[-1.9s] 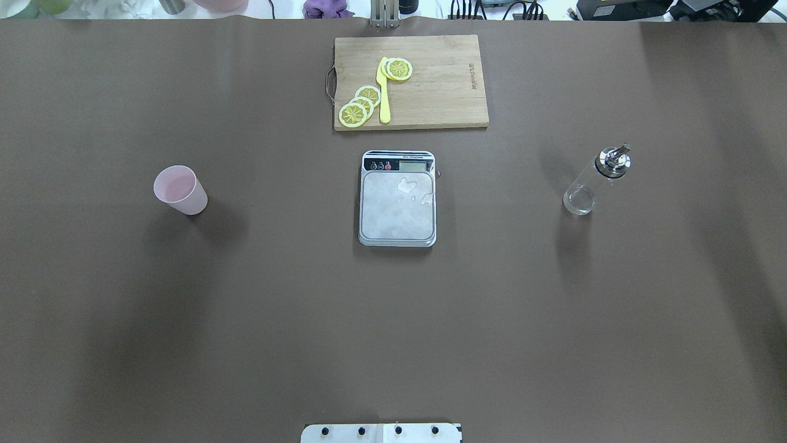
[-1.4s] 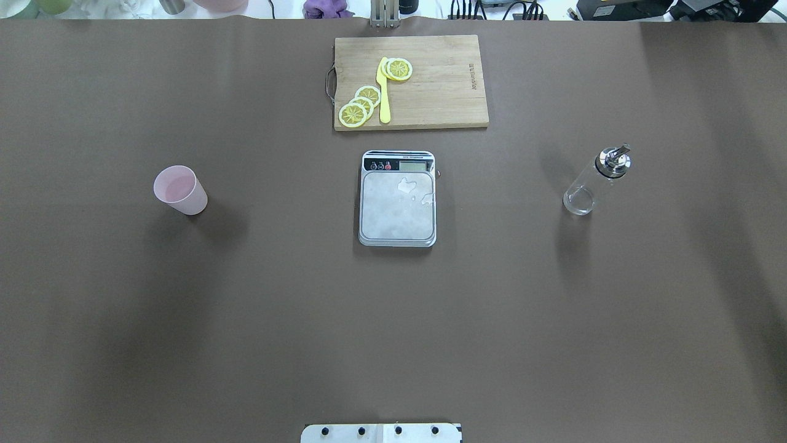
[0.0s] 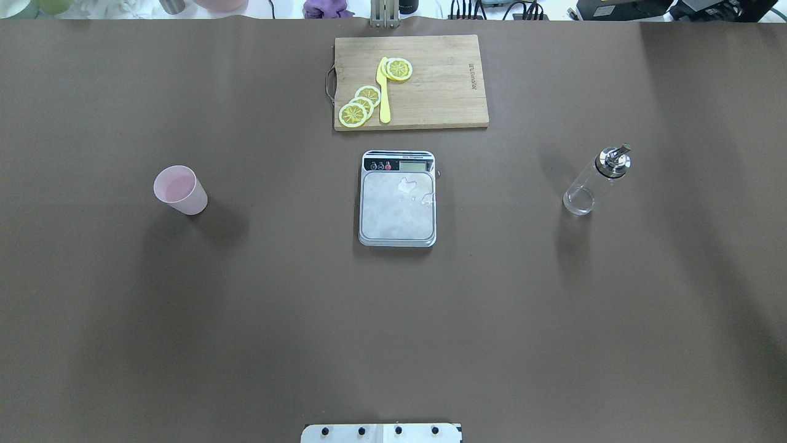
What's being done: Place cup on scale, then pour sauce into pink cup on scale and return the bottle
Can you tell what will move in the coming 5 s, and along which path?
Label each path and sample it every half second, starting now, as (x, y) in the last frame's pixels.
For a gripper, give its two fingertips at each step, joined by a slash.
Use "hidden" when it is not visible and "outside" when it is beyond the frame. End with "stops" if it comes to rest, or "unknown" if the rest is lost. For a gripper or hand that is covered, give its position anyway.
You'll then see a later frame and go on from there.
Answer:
pink plastic cup: (181, 190) (181, 190) (181, 190) (181, 190) (181, 190) (181, 190) (181, 190) (181, 190) (206, 182) (234, 174) (261, 165)
robot's left gripper: outside outside outside/(17, 92) (52, 127)/(96, 133) (99, 162)/(142, 169) (121, 181)/(156, 187) (136, 182)/(161, 187) (147, 180)/(162, 183) (156, 180)/(157, 180) (174, 169)/(175, 169) (235, 157)/(236, 157)

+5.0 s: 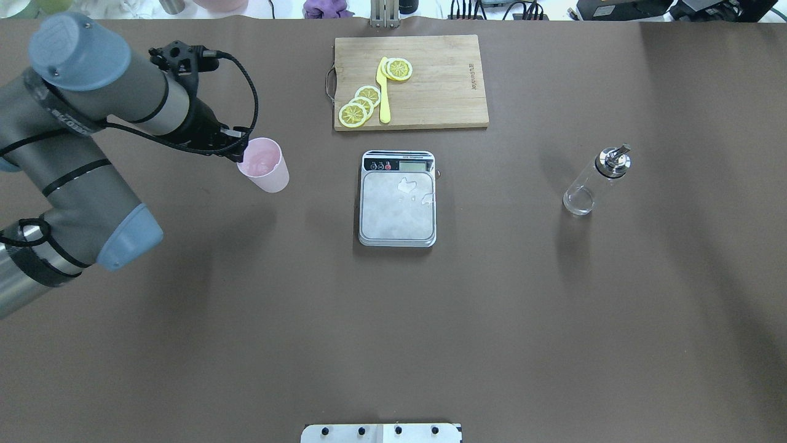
pink plastic cup: (263, 165) (326, 176) (383, 186) (386, 188) (390, 190) (394, 192) (395, 189) stops
robot's left gripper: (240, 157)/(241, 157) (305, 165)/(306, 165) (358, 180)/(359, 180) (370, 185)/(370, 185) (370, 186)/(371, 186) (371, 186)/(371, 186) (374, 183)/(375, 183) (371, 180)/(387, 180) (294, 150)/(344, 157) (160, 98)/(205, 118) (13, 58)/(56, 89)
robot's right gripper: outside outside outside outside outside outside outside outside outside (780, 154)/outside (749, 158)/(769, 124)

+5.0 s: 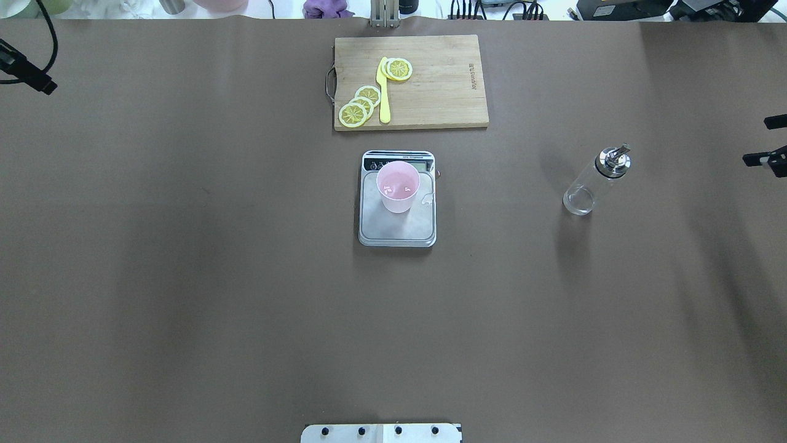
robot's left gripper: (7, 58)/(50, 89) outside/(18, 93) outside/(17, 94) outside/(17, 94) outside/(19, 96) outside/(17, 100) stops
robot's right gripper: (745, 159)/(764, 125) (699, 179)/(707, 144) (659, 190)/(667, 159) (624, 199)/(635, 166) (611, 200)/(623, 168) (593, 196)/(608, 163) (589, 199)/(604, 165) (583, 206)/(597, 171) (575, 209)/(590, 175) (573, 203)/(583, 179) (575, 190)/(585, 166)

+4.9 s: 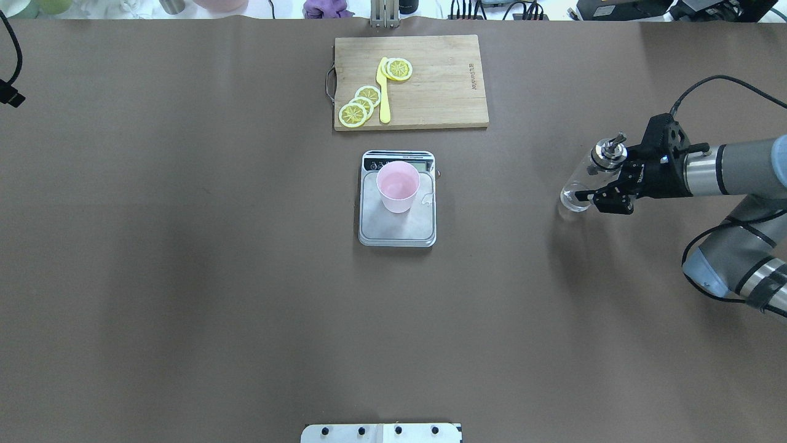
glass sauce bottle with metal spout: (592, 175) (586, 149) (564, 144) (543, 147) (529, 161) hidden hidden hidden (524, 178) (508, 176) (495, 173)
robot's left gripper: outside/(16, 102) outside outside outside outside outside outside outside outside outside outside
robot's right gripper: (575, 194)/(585, 170) (572, 170)/(583, 147) (548, 159)/(564, 137) (528, 172)/(548, 148) (525, 190)/(544, 162) (518, 189)/(534, 159) (525, 183)/(539, 151) (526, 186)/(538, 152) (529, 199)/(537, 163) (518, 196)/(524, 160) (507, 192)/(511, 155)

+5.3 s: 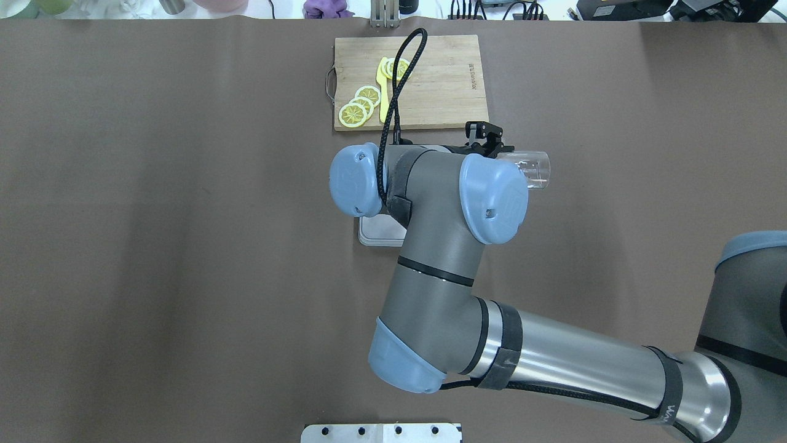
glass sauce bottle with metal spout: (491, 171) (497, 160) (499, 155) (503, 151) (506, 150) (508, 149) (511, 148) stops
robot's right gripper: (505, 189)/(508, 152) (513, 176)/(516, 139) (518, 170)/(521, 132) (520, 167)/(522, 129) (524, 164)/(525, 126) stops

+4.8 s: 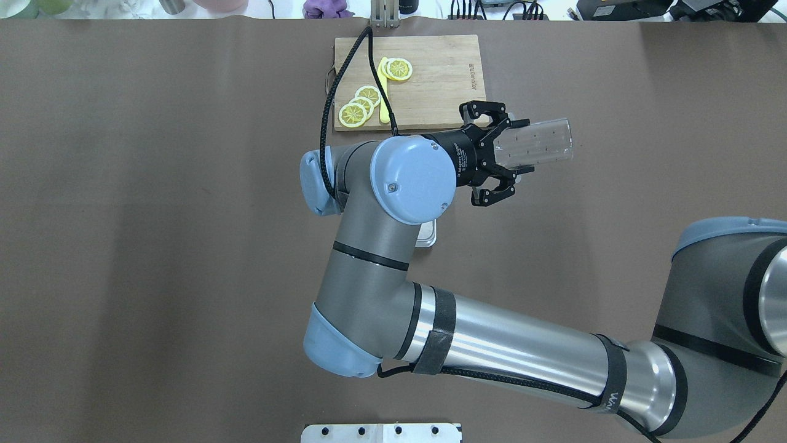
glass sauce bottle with metal spout: (515, 146) (511, 144) (494, 145) (483, 147) (478, 148) hidden (506, 136) (508, 136) (516, 142) (531, 156) (540, 167)
robot's right gripper: (530, 167)/(525, 126) (526, 165)/(521, 125) (510, 163)/(507, 123) (500, 165)/(498, 128) (498, 162)/(502, 126) (503, 156)/(512, 121) (498, 155)/(509, 121) (496, 158)/(507, 125) (510, 170)/(521, 138) (523, 183)/(535, 152) (527, 189)/(538, 161)

